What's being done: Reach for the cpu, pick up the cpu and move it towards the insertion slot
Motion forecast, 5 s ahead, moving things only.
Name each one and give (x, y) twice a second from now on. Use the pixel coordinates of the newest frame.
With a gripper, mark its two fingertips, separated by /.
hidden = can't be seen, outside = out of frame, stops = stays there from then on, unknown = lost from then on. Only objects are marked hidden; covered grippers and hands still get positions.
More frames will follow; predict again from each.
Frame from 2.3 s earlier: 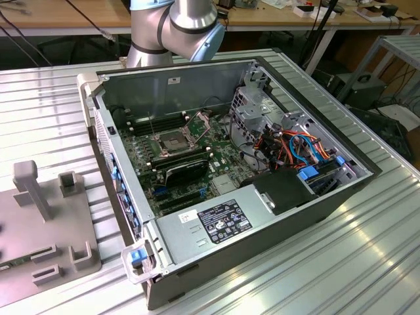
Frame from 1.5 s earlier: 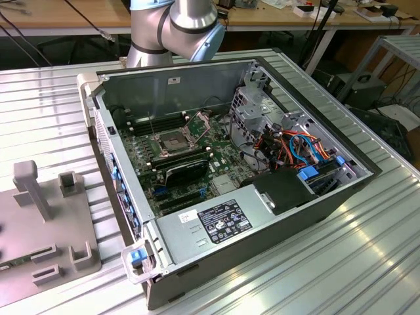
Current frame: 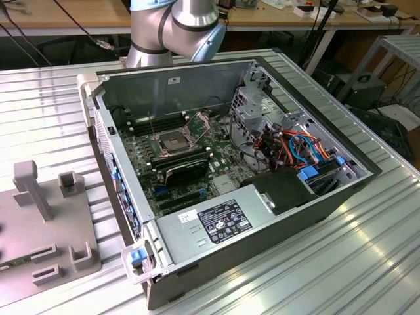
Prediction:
gripper: outside outside outside outside outside outside (6, 131)/outside (15, 129)/outside (23, 128)/outside (33, 126)/outside (43, 125)/outside

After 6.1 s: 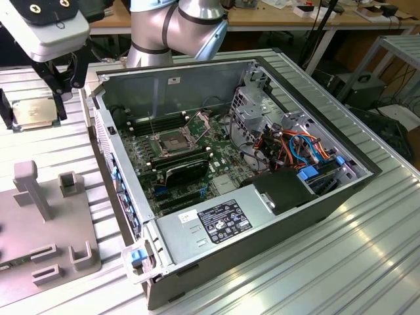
square silver CPU chip: (35, 114) (42, 113) (48, 112) (55, 112) (62, 111) (68, 111) (74, 110) (79, 110) (85, 109) (91, 108) (97, 108)
gripper: (63, 121)/(19, 128) (68, 121)/(25, 127) (74, 120)/(32, 126) (80, 119)/(38, 125) (85, 119)/(45, 125) (91, 118)/(52, 124) (97, 117)/(58, 123) (102, 117)/(63, 122) (107, 116)/(69, 122) (113, 115)/(76, 121) (117, 115)/(81, 120)

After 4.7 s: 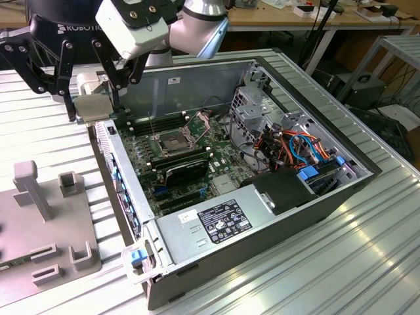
square silver CPU chip: (93, 108) (99, 107) (104, 107) (109, 106) (114, 106) (118, 106) (123, 106) (126, 105) (130, 105) (136, 104) (141, 104)
gripper: (115, 115)/(78, 120) (119, 115)/(83, 120) (124, 114)/(89, 119) (128, 114)/(93, 119) (132, 113)/(98, 118) (136, 113)/(102, 118) (140, 113)/(107, 118) (144, 112)/(111, 117) (147, 112)/(114, 117) (151, 112)/(119, 117) (156, 112)/(124, 116)

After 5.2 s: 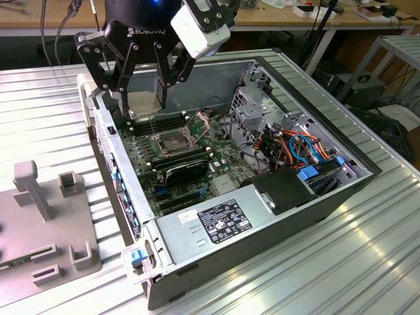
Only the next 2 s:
square silver CPU chip: (143, 104) (156, 103) (168, 102) (181, 101) (193, 101)
gripper: (159, 111)/(127, 116) (164, 111)/(134, 115) (172, 110)/(142, 115) (186, 109)/(158, 114) (201, 108)/(174, 113)

